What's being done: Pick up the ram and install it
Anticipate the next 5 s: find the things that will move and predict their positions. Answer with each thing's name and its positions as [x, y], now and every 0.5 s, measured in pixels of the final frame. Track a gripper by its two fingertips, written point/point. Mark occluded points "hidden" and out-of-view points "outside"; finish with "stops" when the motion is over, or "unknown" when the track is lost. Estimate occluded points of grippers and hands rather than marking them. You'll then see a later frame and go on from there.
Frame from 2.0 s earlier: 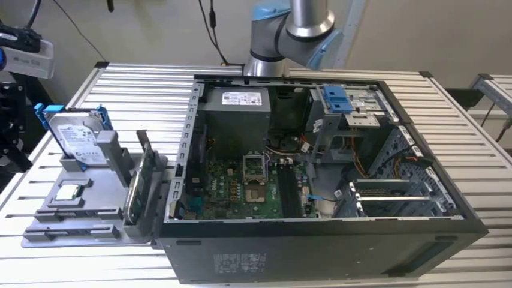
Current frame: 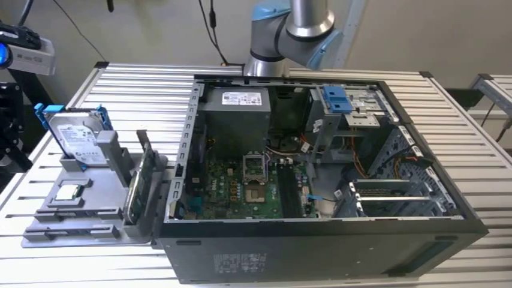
gripper: [26, 171]/[26, 171] [28, 169]/[25, 173] [31, 163]/[20, 179] [32, 161]/[19, 181] [32, 161]/[19, 181] [32, 161]/[19, 181] [34, 160]/[21, 180] [36, 161]/[24, 181] [37, 163]/[25, 183] stops

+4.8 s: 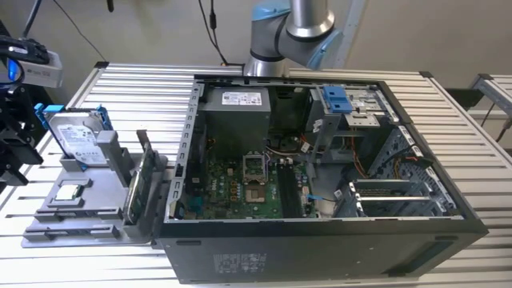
gripper: [38, 165]/[25, 185] [38, 166]/[26, 186] [37, 167]/[25, 187] [37, 168]/[25, 188] [37, 169]/[24, 188] [36, 170]/[24, 189] [37, 170]/[25, 190] [37, 171]/[25, 191] [37, 172]/[25, 192] [38, 174]/[26, 193] [39, 175]/[28, 195]

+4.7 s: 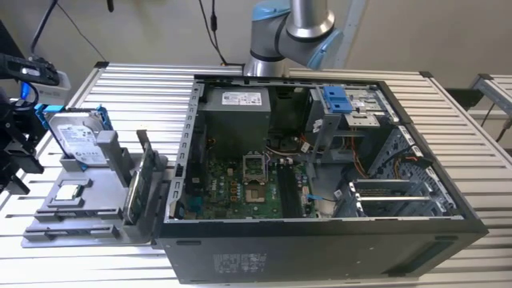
gripper: [39, 174]/[27, 194] [40, 176]/[29, 196] [42, 178]/[30, 197] [44, 181]/[34, 200] [47, 183]/[38, 202] [51, 182]/[43, 201] [53, 182]/[45, 201] [54, 183]/[46, 202] [55, 184]/[46, 202] [55, 185]/[47, 203] [58, 188]/[50, 207]

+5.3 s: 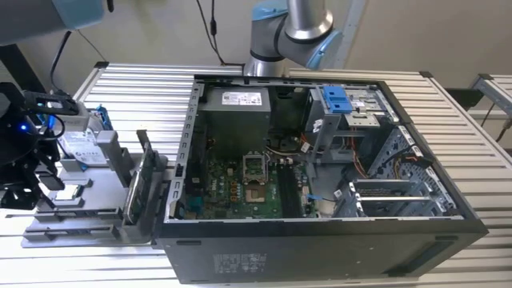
gripper: [60, 190]/[52, 209] [63, 193]/[55, 212] [65, 196]/[58, 214] [67, 200]/[60, 218] [70, 203]/[62, 221] [72, 206]/[65, 224] [73, 208]/[66, 226] [73, 210]/[67, 228] [74, 212]/[68, 230] [74, 215]/[68, 233] [74, 217]/[69, 235]

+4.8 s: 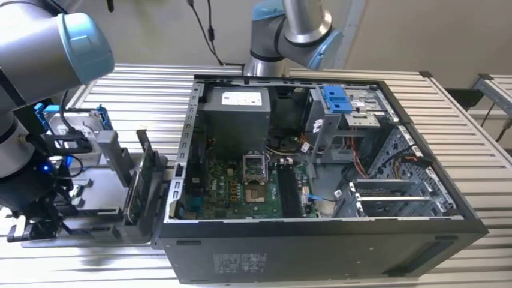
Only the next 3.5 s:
gripper: [74, 216]/[68, 234] [74, 219]/[69, 237] [75, 221]/[69, 239] [76, 223]/[70, 240] [76, 223]/[71, 241] [76, 223]/[71, 241] [75, 227]/[72, 237] [74, 230]/[73, 233]

